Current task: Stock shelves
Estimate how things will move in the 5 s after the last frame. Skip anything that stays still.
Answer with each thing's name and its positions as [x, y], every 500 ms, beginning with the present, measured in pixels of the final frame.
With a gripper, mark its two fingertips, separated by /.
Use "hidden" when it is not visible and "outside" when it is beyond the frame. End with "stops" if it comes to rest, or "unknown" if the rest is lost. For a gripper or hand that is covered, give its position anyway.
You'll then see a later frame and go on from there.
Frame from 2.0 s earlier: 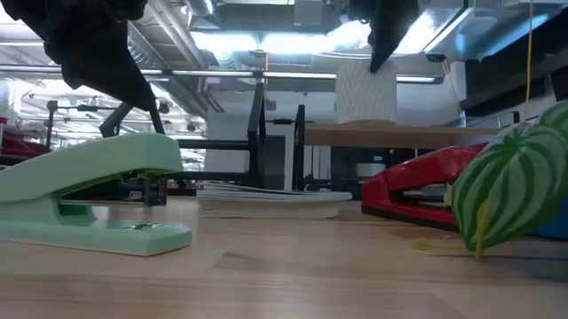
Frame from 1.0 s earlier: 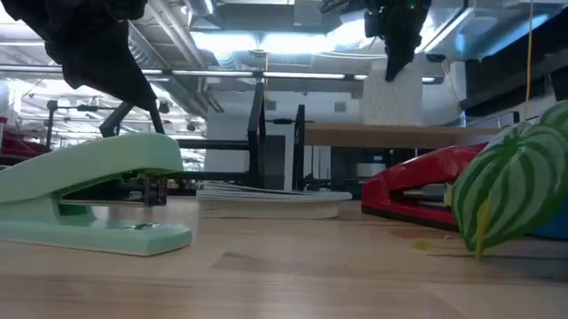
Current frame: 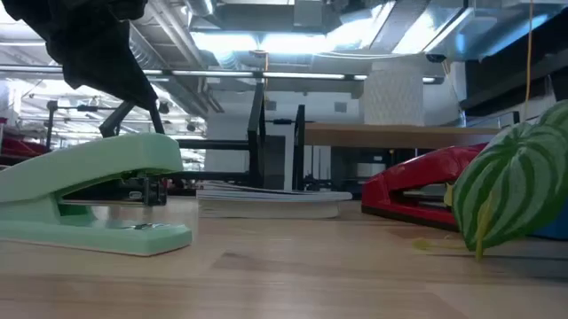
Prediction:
mint green stapler: [87, 195] [87, 195] [87, 195] [91, 195] [172, 110] [254, 25] [414, 13] [447, 55] [467, 79] [465, 97] [464, 115]
right gripper: outside outside [153, 41]/[200, 43] [92, 155]/[177, 163] [166, 83]/[225, 88] [239, 10]/[272, 12] outside [447, 48]/[463, 46] [464, 75]/[476, 70] [461, 94]/[475, 90] [458, 113]/[474, 110]

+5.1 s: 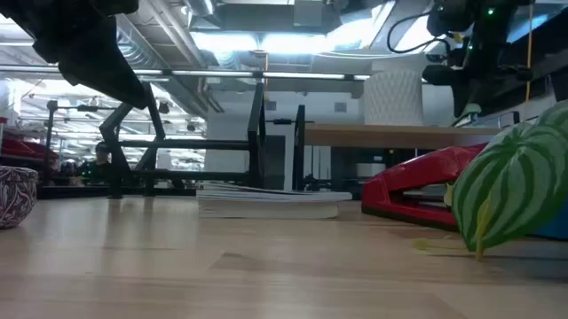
red stapler: [433, 188] [433, 188] [433, 188] [433, 188] [433, 188] [433, 188] [429, 187] [417, 185] [415, 32] [435, 44] [455, 56]
paperback book: [270, 202] [270, 202] [270, 202] [270, 202] [270, 202] [270, 202] [269, 202] [268, 202] [248, 201] stops
right gripper: [457, 117]/[474, 114] [454, 104]/[497, 101] [421, 64]/[464, 60] [387, 25]/[430, 19] [388, 79]/[426, 75] [388, 133]/[422, 130] [391, 173]/[417, 168] [396, 190]/[413, 181] [399, 34]/[415, 27] [420, 47]/[436, 41] [441, 61]/[457, 56]

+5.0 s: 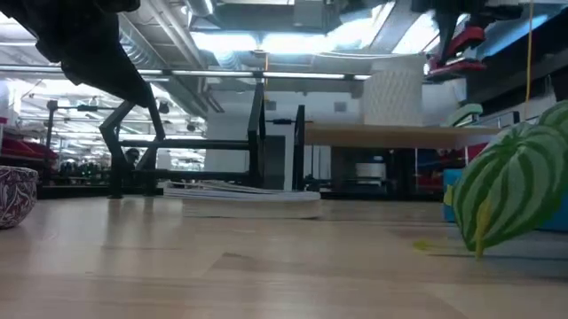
red stapler: [455, 56] [455, 79] [448, 95] [443, 102] [446, 102] [448, 103] [446, 105] [447, 110] stops
left gripper: [146, 107]/[154, 98] [147, 104]/[155, 95] [152, 99]/[160, 91] [154, 98]/[162, 89] stops
right gripper: [441, 61]/[457, 56] [441, 86]/[456, 80] [432, 102]/[447, 98] [425, 110]/[440, 106] [427, 108]/[443, 105] [430, 110]/[446, 105] [427, 110]/[445, 106] [426, 109]/[447, 105] [422, 105]/[445, 100] [408, 84]/[422, 78] [394, 64]/[400, 57]

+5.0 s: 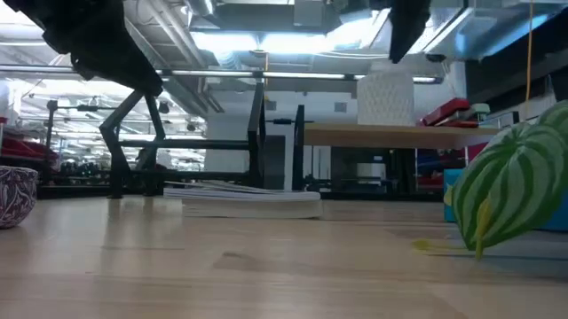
white textured pot: [386, 97] [397, 96] [399, 94] [389, 93] stops
blue box: [515, 197] [515, 197] [515, 197] [515, 197] [515, 197] [515, 197] [515, 197] [515, 197] [515, 197] [515, 197] [494, 185]
potted plant with striped leaves: [537, 179] [537, 179] [537, 179] [537, 179] [537, 179] [537, 179] [537, 179] [537, 179] [537, 179] [543, 177] [550, 182]
right gripper: [394, 64]/[400, 57] [390, 81]/[394, 76] [390, 74]/[394, 70] [381, 71]/[387, 67] outside outside outside [473, 60]/[484, 51] [535, 133]/[559, 133] [564, 198]/[548, 188] [539, 200]/[537, 188]

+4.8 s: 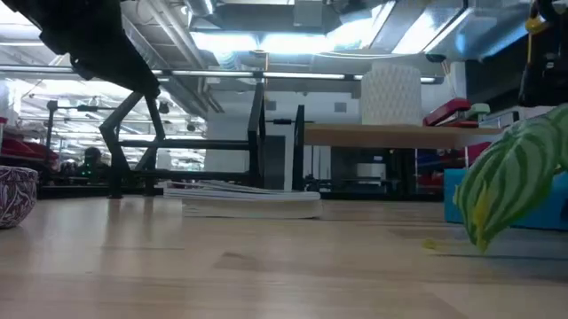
blue box: [515, 197] [463, 167] [353, 40] [343, 62] [333, 85] [326, 99] [326, 102] [326, 104] stops
potted plant with striped leaves: [543, 177] [559, 190] stops
right gripper: [564, 218]/[557, 204] [500, 174]/[506, 164] [342, 46]/[383, 48] [331, 68]/[367, 71] [321, 90]/[351, 94] [316, 103]/[341, 107] [317, 103]/[342, 106] [319, 103]/[343, 106] [318, 104]/[344, 106] [315, 105]/[345, 107] [310, 71]/[343, 78]

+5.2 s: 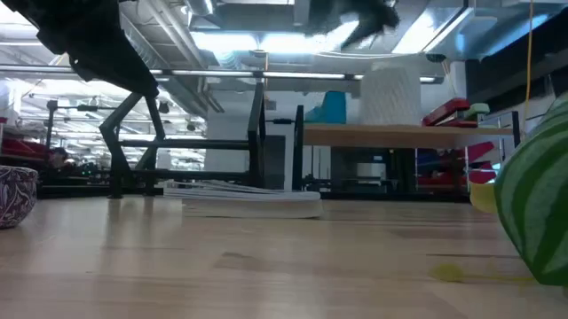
potted plant with striped leaves: [557, 190] [557, 190] [557, 190] [557, 190] [557, 190] [557, 190] [529, 141] [459, 74] [402, 101] [370, 142] [351, 166]
right gripper: [307, 37]/[341, 49] outside outside outside outside outside outside [488, 101]/[490, 94] [398, 132]/[415, 124] [366, 168]/[389, 160] [347, 190]/[373, 181]

